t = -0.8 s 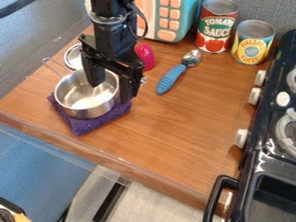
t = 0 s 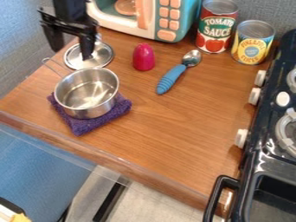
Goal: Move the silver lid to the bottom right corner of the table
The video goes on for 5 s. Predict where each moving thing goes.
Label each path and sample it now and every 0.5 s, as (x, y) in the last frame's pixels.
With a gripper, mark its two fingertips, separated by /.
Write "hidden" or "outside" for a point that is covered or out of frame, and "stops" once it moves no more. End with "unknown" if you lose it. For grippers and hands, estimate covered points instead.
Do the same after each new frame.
silver lid: (89, 56) (89, 54) (89, 53) (90, 49) (97, 32) (103, 16) (144, 51) (192, 99) (210, 129) (182, 133) (165, 136)
black robot gripper: (56, 51)/(86, 59) (61, 49)/(89, 57) (66, 48)/(92, 54) (72, 44)/(96, 49) (86, 29)/(102, 32) (99, 13)/(109, 16) (139, 49)/(147, 52) (185, 98)/(194, 102) (202, 128)/(211, 133) (174, 128)/(183, 134) (158, 128)/(166, 135)

